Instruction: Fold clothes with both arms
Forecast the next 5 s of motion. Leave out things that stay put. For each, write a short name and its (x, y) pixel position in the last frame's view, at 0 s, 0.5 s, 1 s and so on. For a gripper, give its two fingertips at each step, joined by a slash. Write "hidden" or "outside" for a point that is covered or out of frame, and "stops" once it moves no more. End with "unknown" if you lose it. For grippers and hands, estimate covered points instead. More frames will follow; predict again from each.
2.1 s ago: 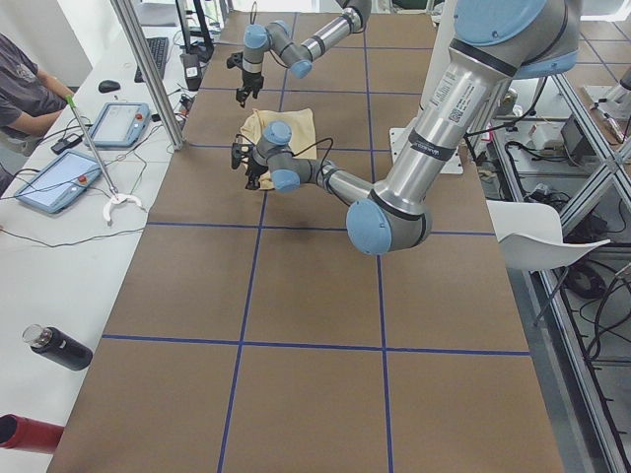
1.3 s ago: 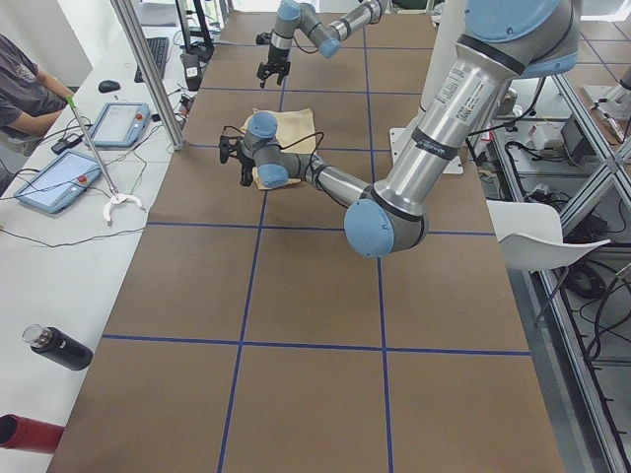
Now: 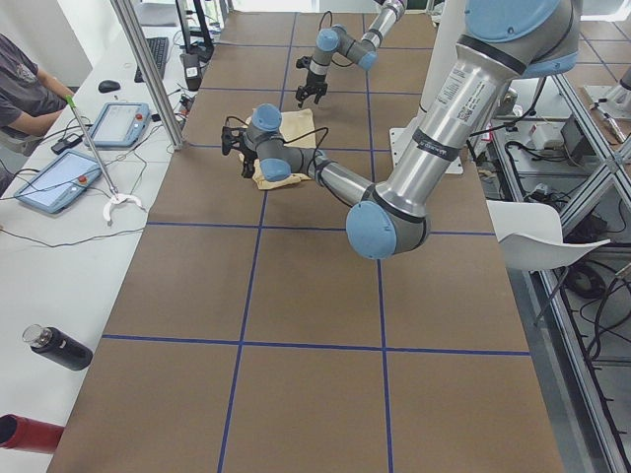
pale yellow shirt: (281, 147) (281, 147) (281, 147) (283, 145) (287, 142) (296, 137) (307, 132) (318, 126) (323, 126) stops
robot's left gripper: (244, 175)/(245, 154) (244, 174)/(245, 153) (245, 174)/(245, 153) (245, 174)/(245, 153) (245, 174)/(246, 153) (246, 173)/(246, 152) (248, 169)/(247, 148) (249, 167)/(249, 145) (254, 163)/(253, 141) (285, 155)/(282, 133) (321, 159)/(315, 141)
robot's right gripper: (300, 108)/(315, 104) (302, 111)/(315, 108) (307, 112)/(311, 111) (309, 110)/(309, 109) (315, 102)/(315, 102) (319, 96)/(319, 96) (335, 93)/(335, 93) (361, 96)/(361, 96) (376, 97)/(379, 95) (351, 82)/(366, 76) (298, 75)/(311, 71)

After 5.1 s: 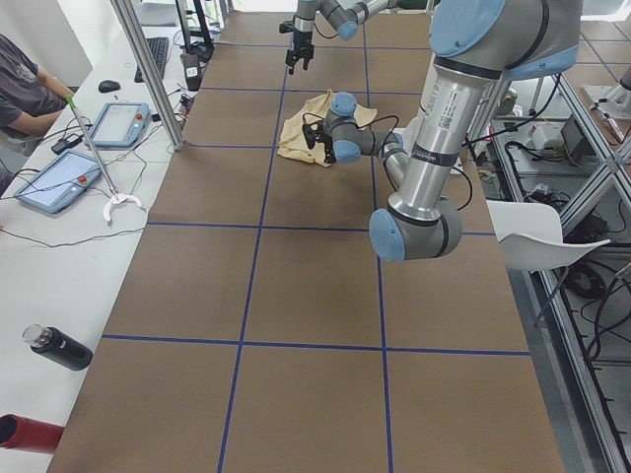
pale yellow shirt: (323, 127) (323, 127) (323, 127) (323, 127) (323, 127) (323, 127) (322, 129) (321, 133) (317, 138) (308, 145) (299, 151)
robot's left gripper: (326, 162)/(320, 144) (331, 168)/(325, 152) (333, 168)/(328, 155) (333, 169)/(328, 156) (332, 169)/(328, 158) (332, 167)/(329, 159) (330, 163)/(330, 163) (323, 163)/(322, 163) (283, 170)/(283, 170) (244, 169)/(244, 169) (232, 168)/(233, 158)
robot's right gripper: (291, 75)/(304, 71) (285, 77)/(298, 72) (284, 78)/(297, 73) (284, 78)/(297, 73) (284, 79)/(296, 74) (283, 79)/(296, 74) (283, 79)/(296, 74) (283, 79)/(296, 74) (283, 80)/(296, 74) (282, 83)/(295, 78) (287, 98)/(300, 93)

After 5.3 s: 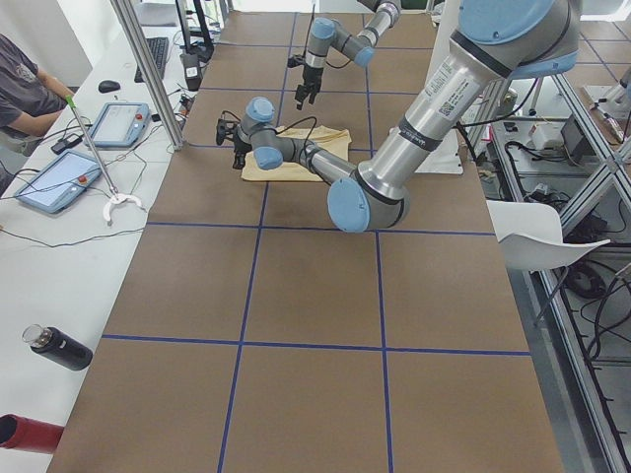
robot's left gripper: (235, 168)/(236, 153) (239, 168)/(241, 154) (239, 168)/(241, 153) (239, 167)/(241, 153) (239, 167)/(241, 152) (240, 164)/(241, 149) (260, 164)/(259, 148) (319, 164)/(313, 149) (352, 171)/(344, 159) (355, 176)/(347, 165) (355, 177)/(348, 167)
robot's right gripper: (298, 109)/(309, 103) (321, 126)/(333, 121) (333, 134)/(345, 129) (338, 137)/(349, 132) (342, 138)/(346, 136) (343, 137)/(344, 137) (344, 133)/(344, 132) stops

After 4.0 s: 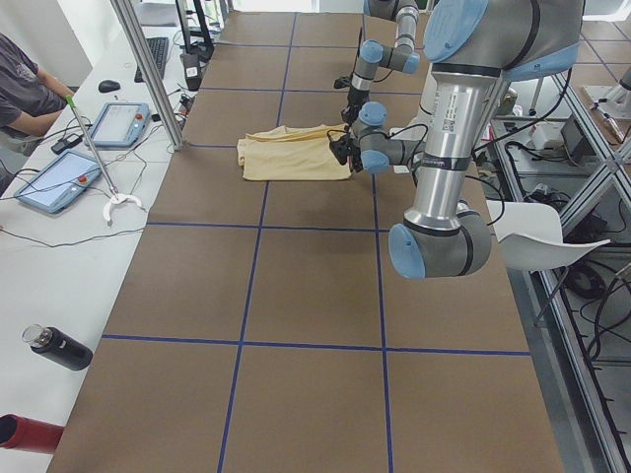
robot's left gripper: (352, 171)/(343, 159) (355, 176)/(347, 164) (355, 177)/(348, 167) (354, 178)/(348, 169) (352, 174)/(351, 172) (355, 160)/(354, 160) (368, 140)/(368, 140) (338, 140)/(338, 140) (288, 154)/(288, 154) (266, 165)/(266, 164) (260, 173)/(260, 173)
robot's right gripper: (346, 131)/(346, 131) (347, 131)/(347, 131) (347, 131)/(347, 131) (347, 131)/(347, 131) (347, 131)/(347, 131) (349, 126)/(350, 126) (357, 116)/(358, 115) (325, 111)/(326, 111) (288, 118)/(289, 118) (272, 122)/(272, 122) (260, 126)/(262, 126)

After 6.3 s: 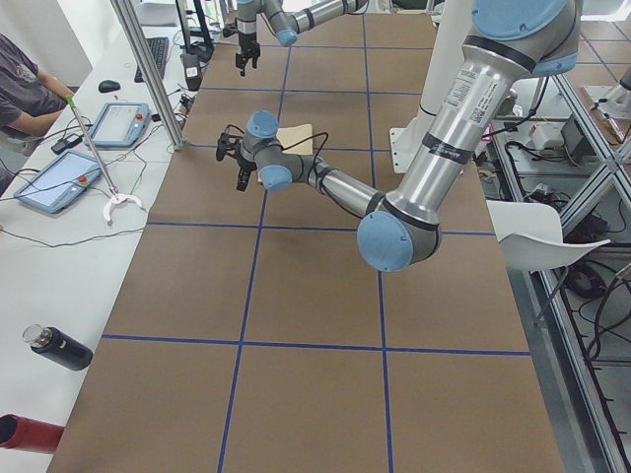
robot's left gripper: (240, 189)/(245, 169) (240, 204)/(254, 183) (230, 241)/(251, 219) (228, 269)/(253, 247) (244, 276)/(266, 252) (265, 276)/(286, 251) (269, 274)/(290, 248) (275, 263)/(296, 238) stops
robot's right gripper: (244, 76)/(255, 68) (262, 38)/(266, 30) (272, 13)/(274, 5) (284, 7)/outside (292, 11)/(293, 2) (297, 16)/(298, 7) (300, 15)/(300, 7) (303, 12)/(302, 4) stops

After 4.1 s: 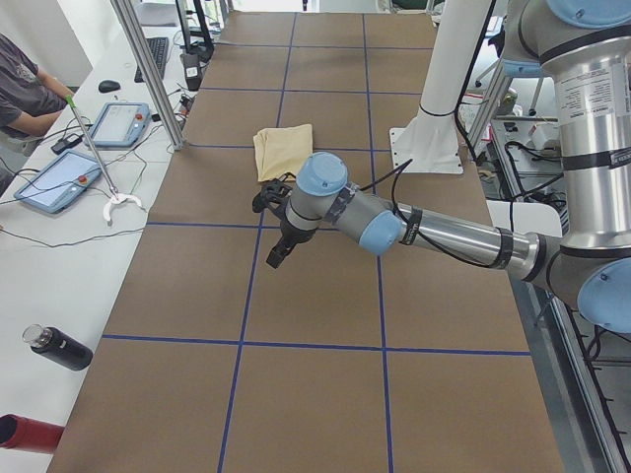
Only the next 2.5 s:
robot's left gripper: (275, 263)/(296, 239) (273, 261)/(294, 237) (273, 260)/(294, 236) (272, 264)/(293, 240) (267, 271)/(288, 247) (264, 272)/(286, 248)

